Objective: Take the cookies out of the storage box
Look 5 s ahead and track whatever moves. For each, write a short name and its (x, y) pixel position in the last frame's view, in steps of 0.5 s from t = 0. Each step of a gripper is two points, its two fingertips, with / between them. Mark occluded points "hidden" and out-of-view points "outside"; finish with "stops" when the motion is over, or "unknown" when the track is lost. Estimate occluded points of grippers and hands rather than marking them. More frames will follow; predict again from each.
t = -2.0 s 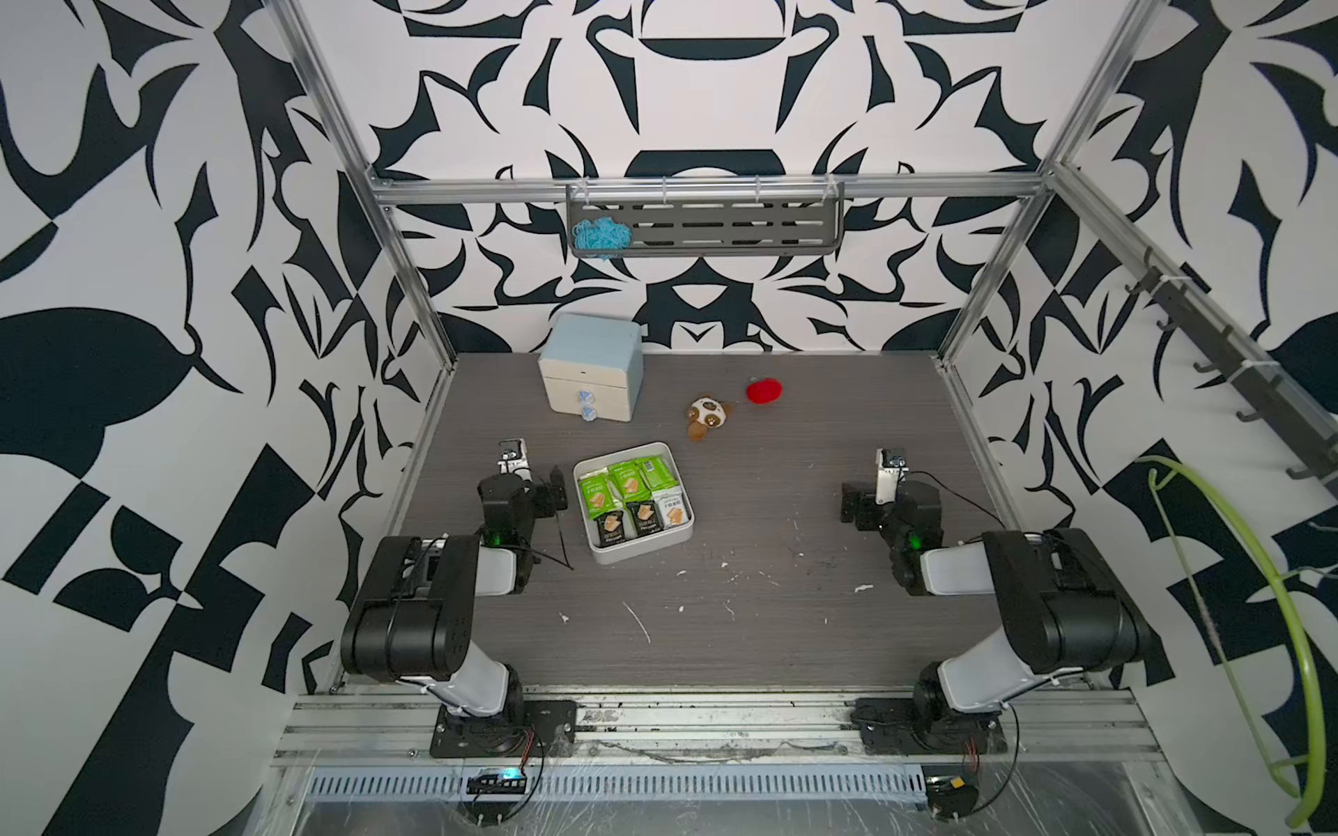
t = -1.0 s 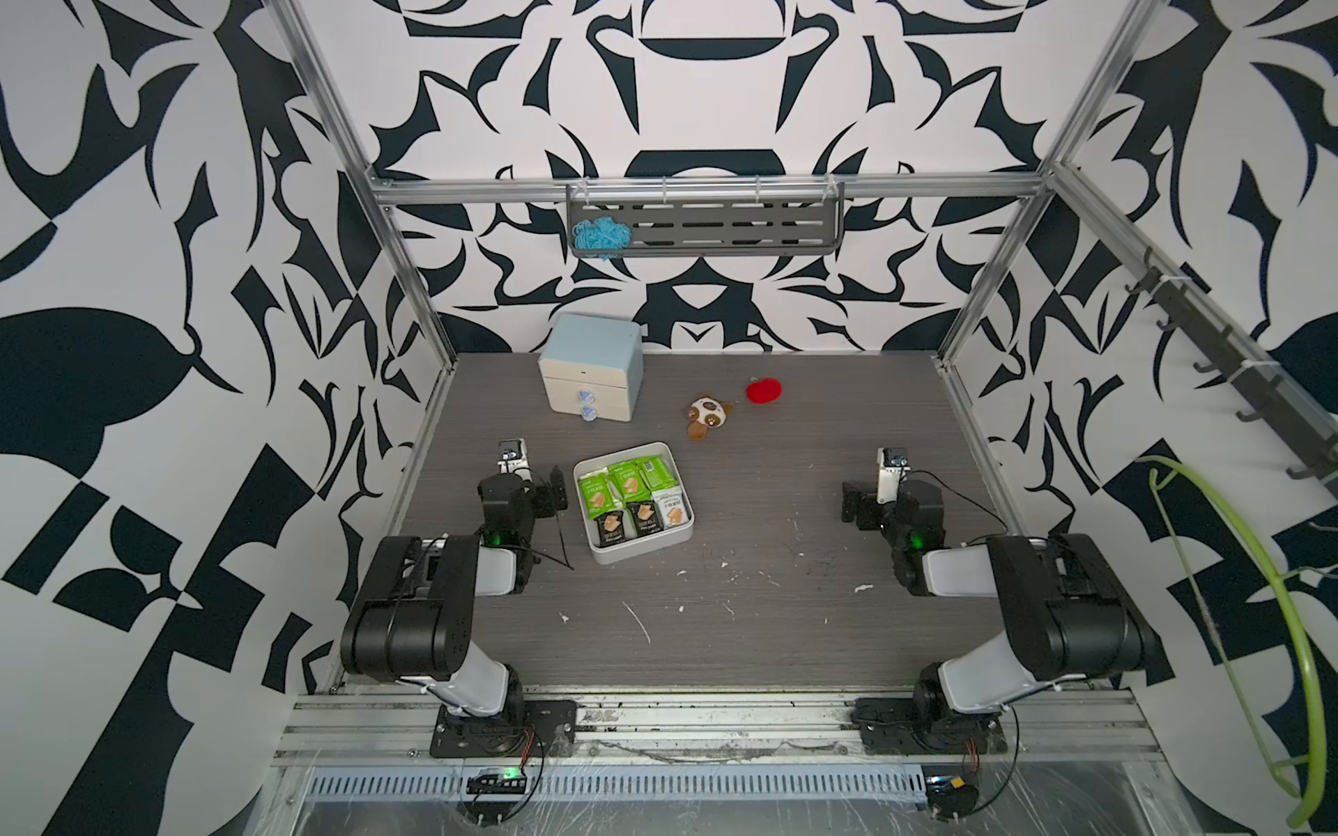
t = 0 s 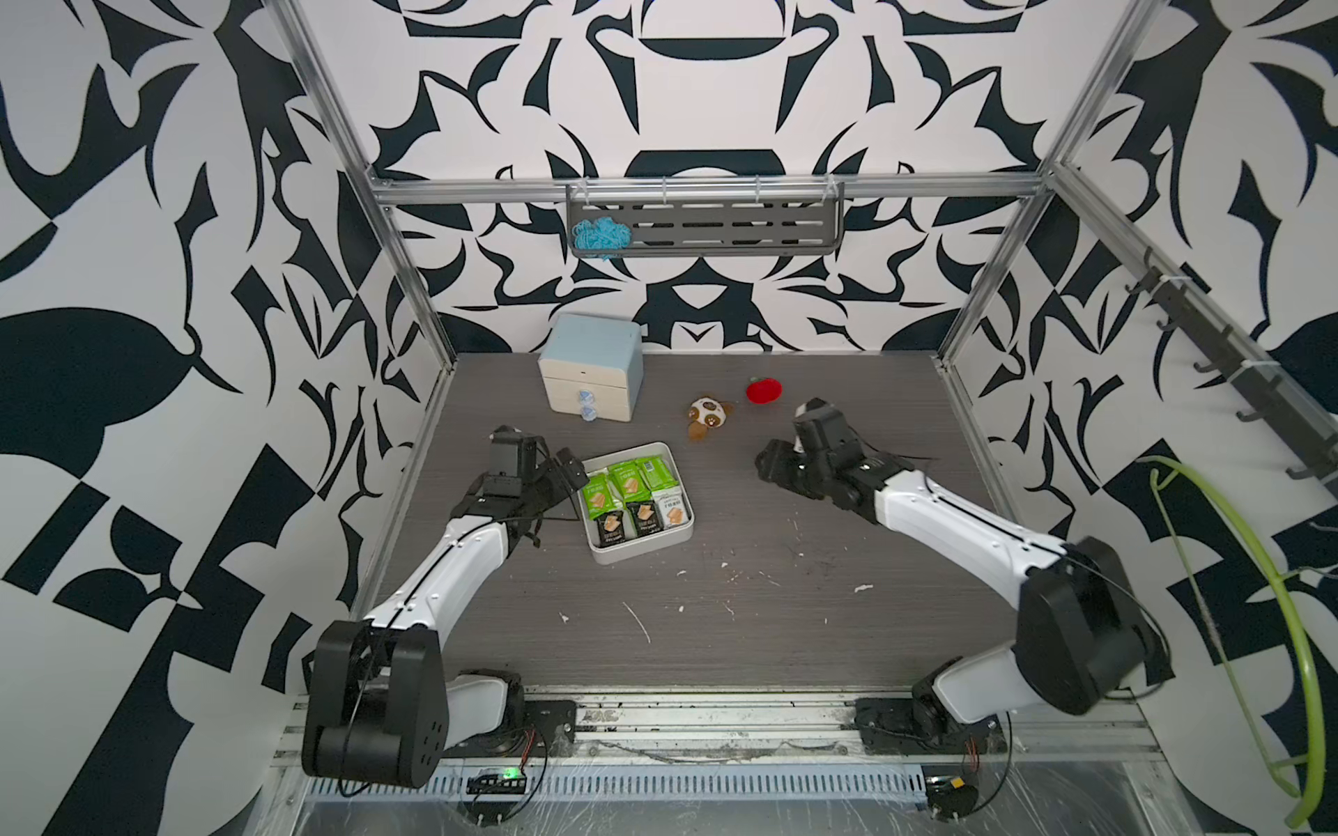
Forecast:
white storage box: (633, 502) (633, 502) (633, 501) (651, 510) (691, 540) (711, 564) stops
green cookie packet: (656, 472) (656, 472) (657, 472) (675, 482) (713, 511) (732, 535) stops
white cookie packet: (671, 508) (671, 508) (671, 508) (689, 519) (730, 553) (750, 579) stops
robot's left gripper: (539, 494)/(580, 465) (541, 537)/(575, 499) (539, 553)/(574, 514) (538, 551)/(574, 513) (567, 533)/(606, 498) (613, 522)/(655, 494) (606, 519)/(648, 490) (590, 530)/(632, 500) stops
robot's right gripper: (757, 458)/(782, 468) (673, 451)/(695, 453) (671, 474)/(680, 473) (684, 475)/(684, 475) (747, 520)/(747, 520) (752, 540)/(762, 538) (721, 508)/(744, 504) (713, 522)/(738, 517) stops

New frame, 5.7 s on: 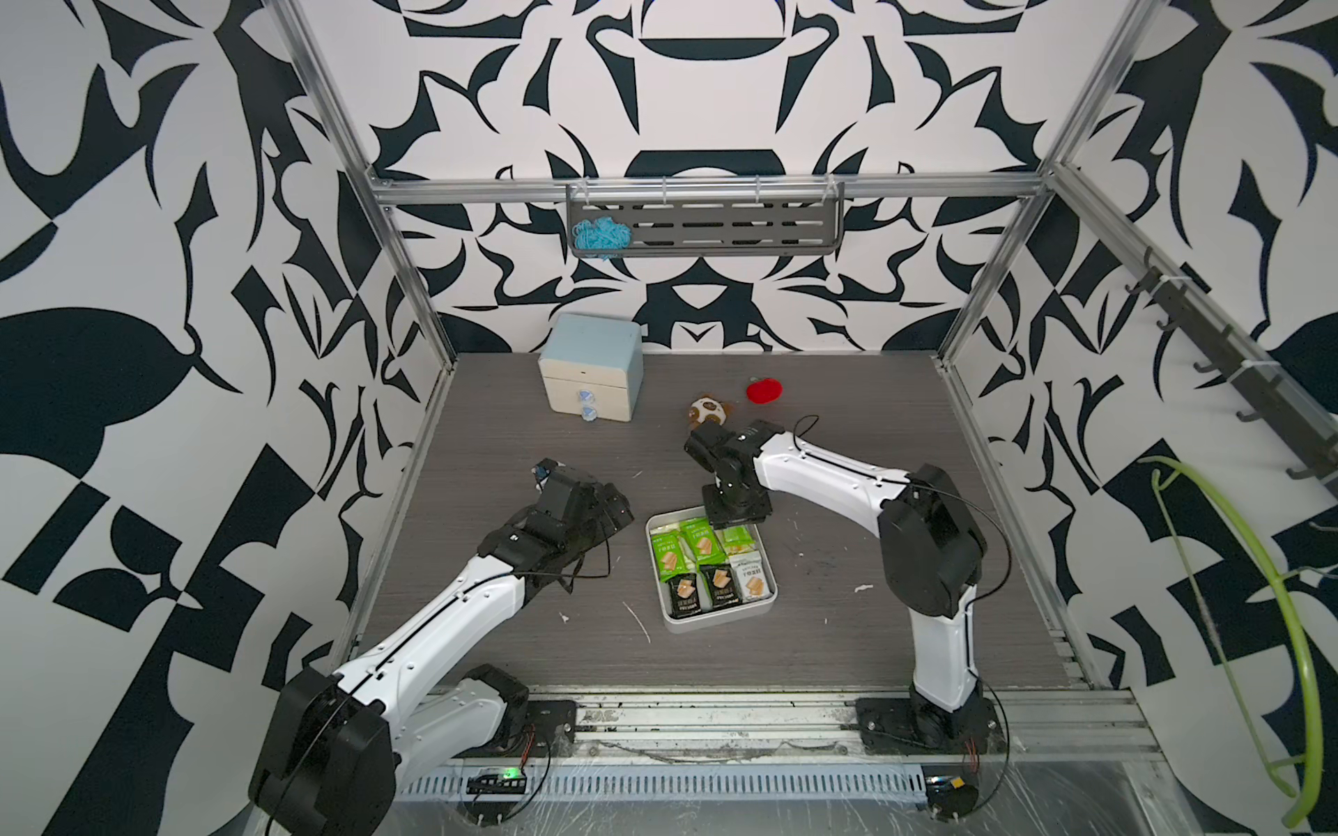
green cookie packet: (732, 535) (731, 537) (730, 538) (730, 539) (730, 540) (732, 541) (732, 540) (733, 539) (734, 537) (744, 523) (791, 483)
robot's right gripper: (718, 522)/(738, 519) (716, 508)/(737, 506) (790, 475)/(808, 477) (741, 499)/(762, 500) (714, 524)/(743, 526) (715, 537)/(745, 538) (713, 536)/(742, 536) (715, 539)/(744, 536) (721, 537)/(743, 535) (709, 520)/(730, 520) (791, 473)/(812, 478)

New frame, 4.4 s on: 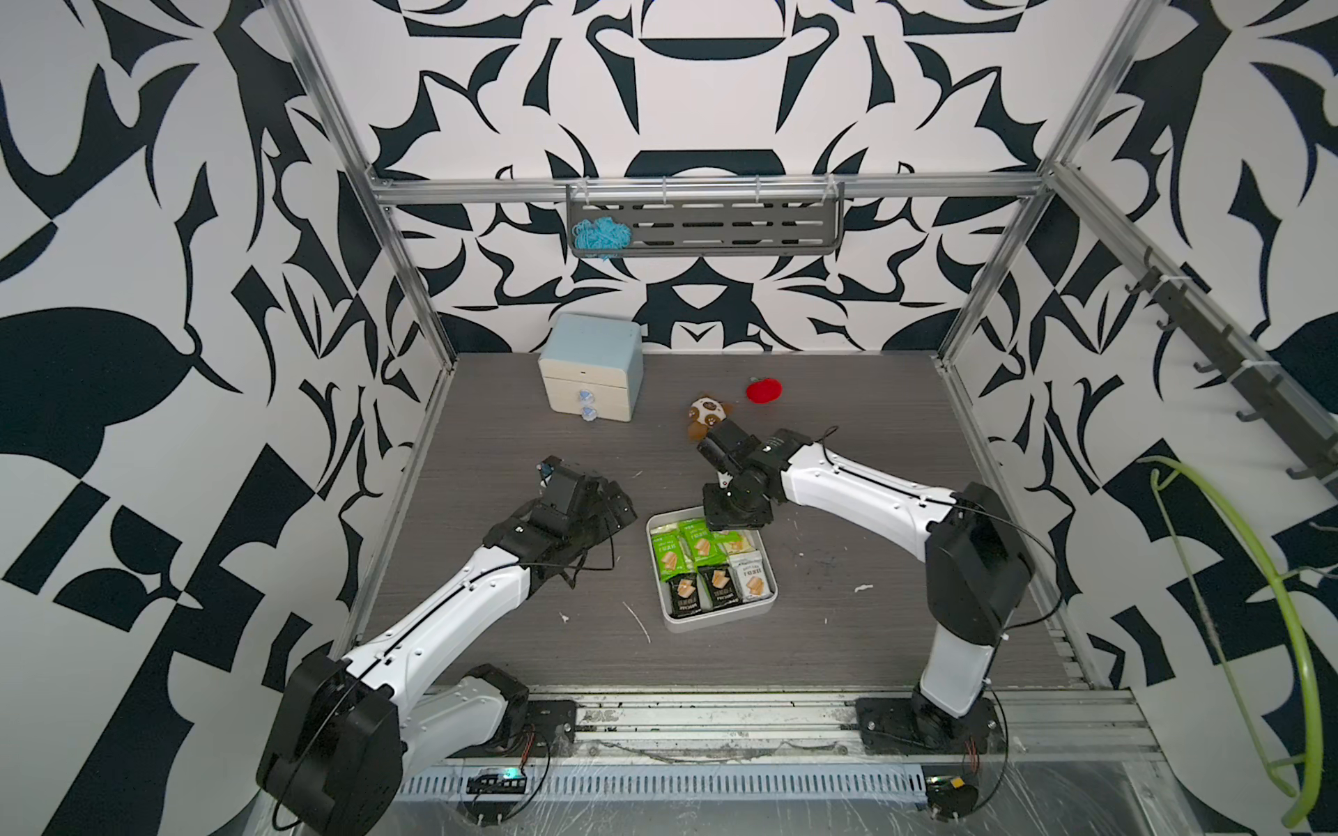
green cookie packet: (734, 533) (786, 485) (812, 478) (810, 473) hidden hidden hidden hidden hidden (809, 472) (809, 472)
robot's right gripper: (707, 521)/(728, 521) (770, 479)/(791, 484) (804, 473)/(823, 477) (794, 466)/(820, 471) (762, 464)/(791, 464) (712, 522)/(739, 519) (713, 531)/(741, 525) stops

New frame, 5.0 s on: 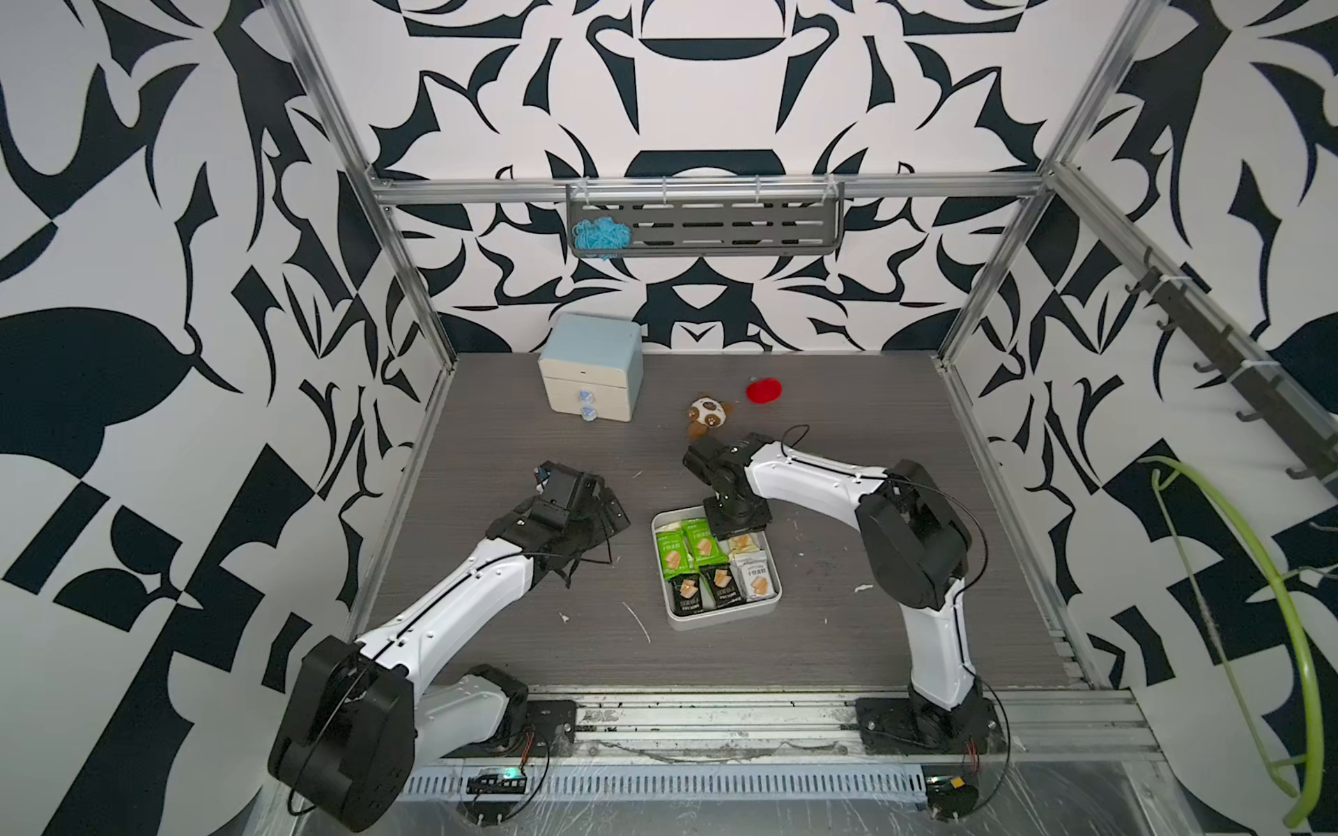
pale yellow cookie packet: (740, 539) (755, 526) (778, 512) (838, 489) (847, 479) stops
robot's left gripper: (574, 540)/(619, 511) (576, 539)/(621, 510) (596, 519)/(640, 492) (619, 496)/(664, 472) (624, 482)/(669, 459) (619, 481)/(664, 458) (612, 492)/(657, 469) (605, 530)/(650, 505) (598, 547)/(642, 520) (590, 559)/(634, 531) (587, 560)/(632, 532)
robot's right gripper: (723, 531)/(743, 526) (719, 526)/(739, 523) (741, 504)/(762, 505) (825, 473)/(845, 479) (835, 464)/(854, 469) (829, 466)/(853, 471) (809, 452)/(838, 456) (766, 517)/(796, 517) (736, 578)/(765, 574) stops

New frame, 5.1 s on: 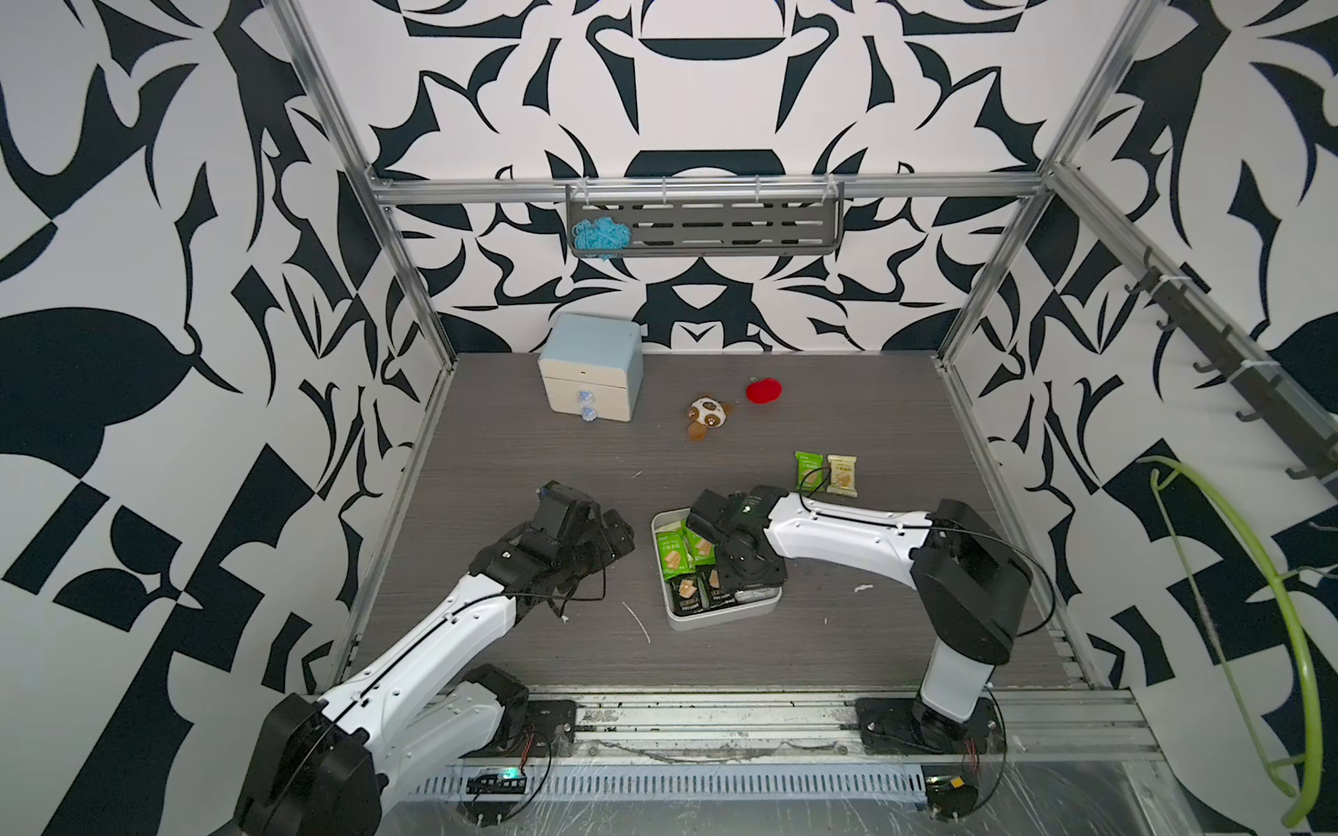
white cookie packet: (755, 577) (751, 575) (748, 571) (746, 566) (743, 561) (754, 523) (771, 485) (773, 476) (776, 468) hidden hidden
robot's left gripper: (587, 561)/(632, 533) (588, 562)/(633, 536) (588, 558)/(635, 533) (587, 555)/(634, 531) (588, 546)/(636, 523) (599, 525)/(647, 503) (608, 490)/(656, 470) (600, 484)/(646, 462) (597, 491)/(643, 468) (595, 498)/(640, 474) (605, 510)/(650, 485)
robot's right gripper: (732, 581)/(758, 578) (725, 568)/(756, 566) (728, 572)/(761, 569) (731, 571)/(754, 569) (725, 560)/(747, 558) (724, 518)/(746, 517) (767, 465)/(787, 468) (755, 471)/(774, 472) (763, 463)/(781, 465) (759, 456)/(786, 458) (745, 474)/(774, 473)

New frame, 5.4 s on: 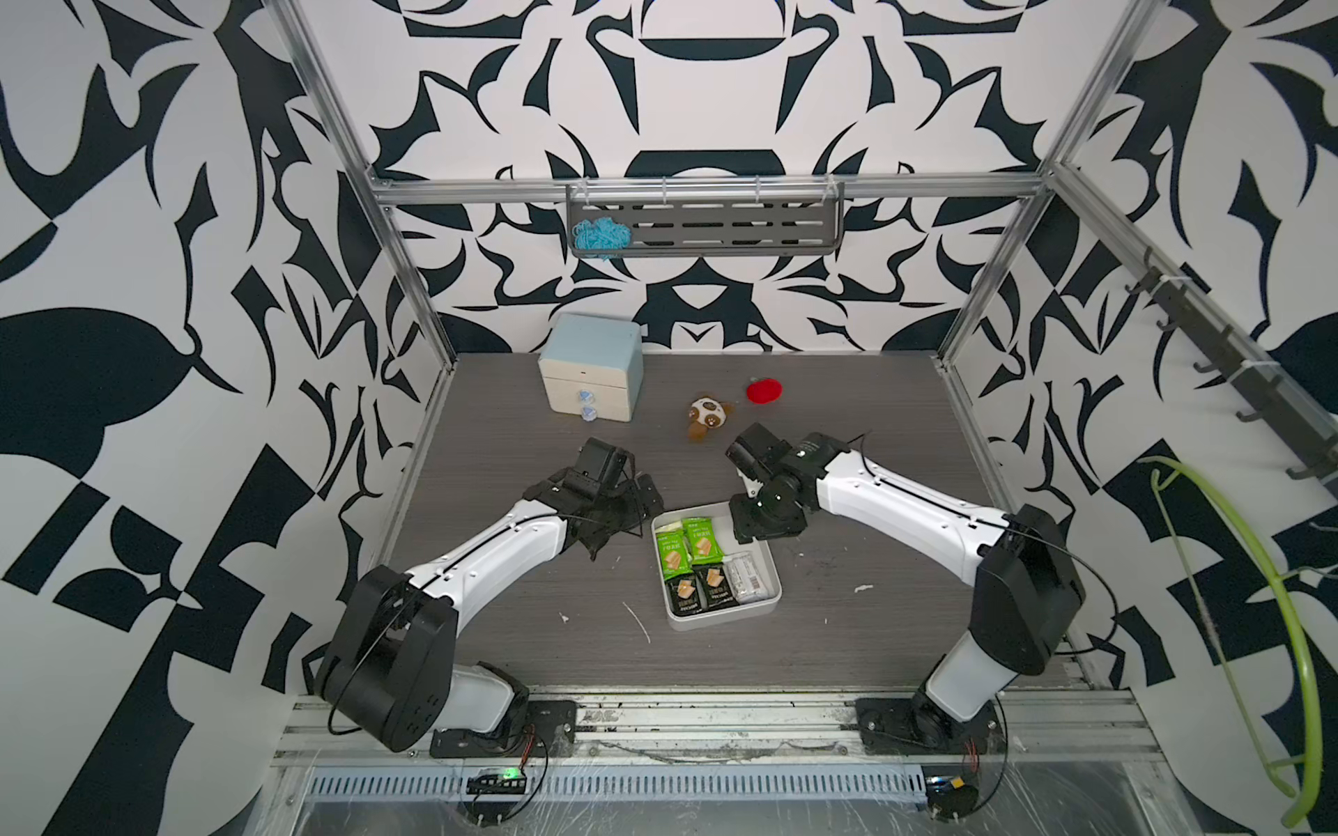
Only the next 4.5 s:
white cookie packet: (748, 579) (748, 579) (748, 579) (752, 579) (755, 579) (754, 576) (766, 558) (799, 527) (820, 514) (822, 529)
robot's left gripper: (617, 526)/(662, 502) (613, 526)/(658, 501) (606, 526)/(652, 502) (604, 528)/(650, 503) (604, 529)/(651, 506) (604, 529)/(651, 506) (604, 526)/(652, 504) (609, 518)/(656, 496) (620, 505)/(667, 485) (628, 498)/(674, 478)
robot's right gripper: (734, 532)/(762, 529) (729, 565)/(757, 560) (730, 577)/(759, 571) (730, 579)/(757, 573) (732, 576)/(760, 570) (736, 571)/(757, 566) (736, 549)/(757, 545) (760, 499)/(782, 499) (811, 504)/(832, 506) (807, 520)/(829, 522)

